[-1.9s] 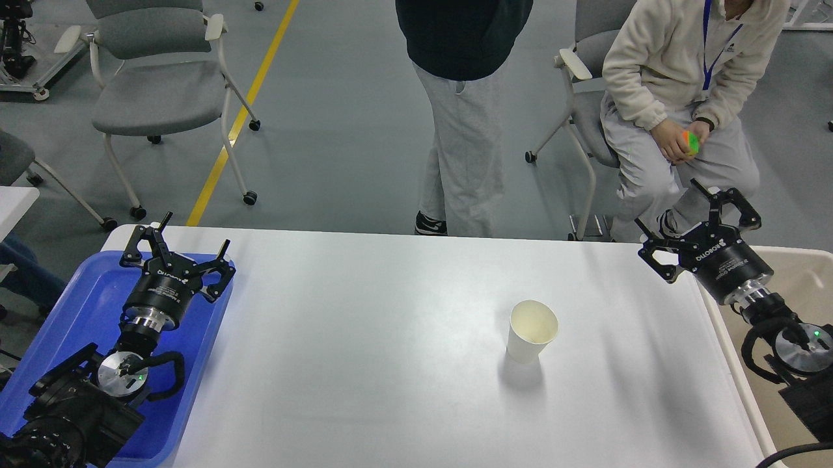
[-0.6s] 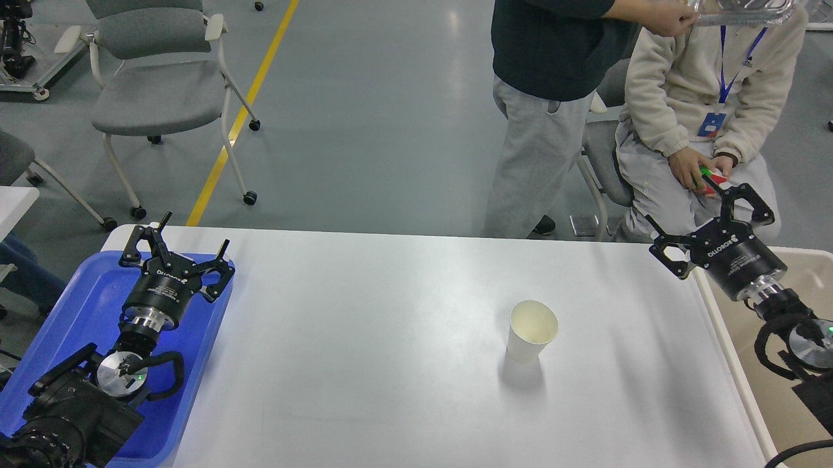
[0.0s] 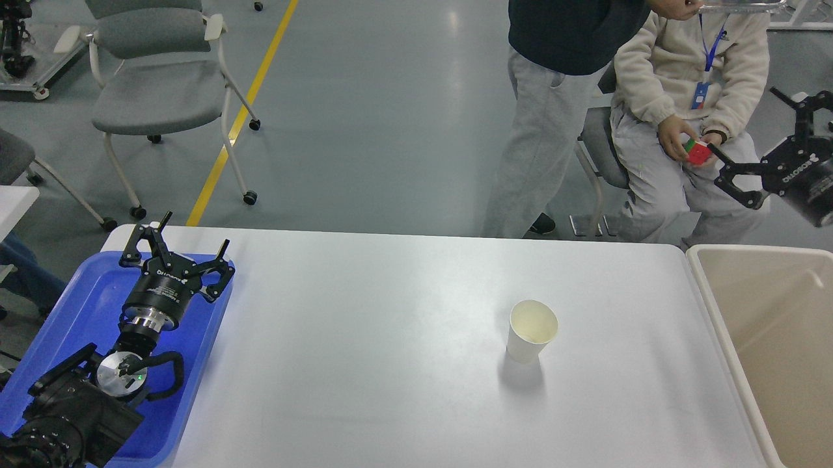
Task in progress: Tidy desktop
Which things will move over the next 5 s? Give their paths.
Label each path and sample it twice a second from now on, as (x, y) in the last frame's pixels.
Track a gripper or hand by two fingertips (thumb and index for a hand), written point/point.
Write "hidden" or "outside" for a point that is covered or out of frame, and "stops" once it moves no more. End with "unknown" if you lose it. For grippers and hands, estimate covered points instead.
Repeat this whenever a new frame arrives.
white paper cup: (531, 330) (531, 330) (531, 330) (531, 330) (531, 330) (531, 330) (531, 330) (531, 330) (531, 330) (535, 333) (545, 319)
aluminium foil tray: (739, 1) (755, 1) (759, 3) (763, 4) (765, 12) (713, 45) (712, 46) (709, 49) (703, 55) (702, 57) (712, 55)
seated person's left hand (as seen in image): (694, 137)/(686, 157) (686, 135)/(678, 156) (687, 132)/(680, 153) (687, 129)/(682, 151) (702, 84)/(708, 102) outside outside outside outside outside (698, 75)/(702, 91)
robot's right gripper: (777, 91)/(717, 139) (774, 17)/(723, 84) (649, 85)/(648, 145) (576, 187)/(600, 230) (529, 251)/(563, 282) (532, 276)/(568, 300) (523, 286)/(558, 306) (531, 292)/(566, 309) (525, 300)/(561, 316) (537, 312)/(553, 317) (548, 317)/(548, 317)

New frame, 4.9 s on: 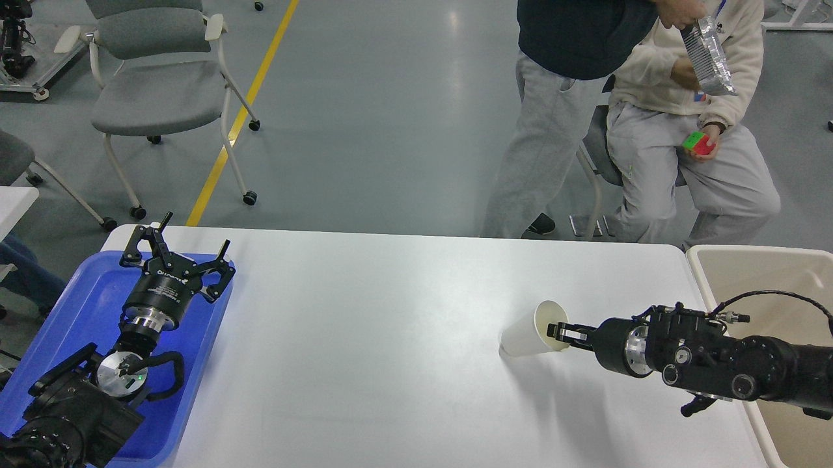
white paper cup: (536, 330) (577, 281) (621, 227) (736, 147) hidden hidden hidden (820, 321) (814, 337) hidden hidden
aluminium foil tray: (707, 56) (729, 51) (740, 55) hidden (651, 34) (653, 34) (661, 38) (671, 42) (667, 47) (664, 67) (648, 111)
seated person's left hand (as seen in image): (699, 68)/(704, 83) (695, 100)/(694, 119) (691, 124)/(686, 144) (689, 123)/(683, 137) (685, 121)/(676, 135) (689, 118)/(678, 139) (687, 119)/(677, 142) (683, 121)/(674, 144) (680, 121)/(672, 143) stops
standing person's hand: (705, 13)/(691, 25) (705, 15)/(693, 28) (701, 19)/(690, 32) outside (655, 1)/(643, 7) (654, 1)/(642, 7) (659, 3)/(646, 9) (665, 5)/(651, 13) (666, 7)/(651, 15) (660, 24)/(645, 35) (640, 65)/(625, 78)
robot's right gripper: (546, 318)/(546, 318) (582, 292)/(582, 292) (633, 215)/(633, 215) (725, 145)/(725, 145) outside outside outside outside (831, 366)/(831, 366) outside/(807, 393) outside/(805, 354)

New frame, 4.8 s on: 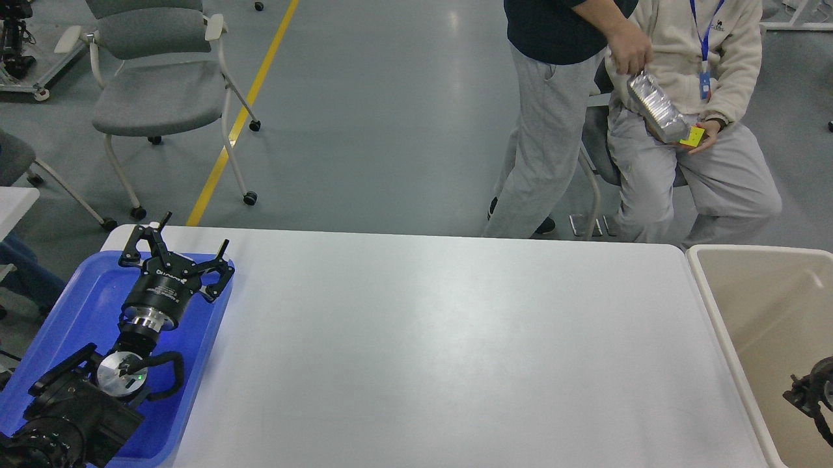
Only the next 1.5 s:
aluminium foil tray: (659, 107) (629, 119) (600, 132) (587, 140)
standing person's hand: (648, 60)/(634, 73) (624, 76)/(610, 88) (600, 92)/(587, 102) (588, 100)/(575, 110)
robot's right gripper: outside/(811, 385) (814, 237)/(768, 276) (756, 116)/(700, 159) (650, 79)/(597, 120)

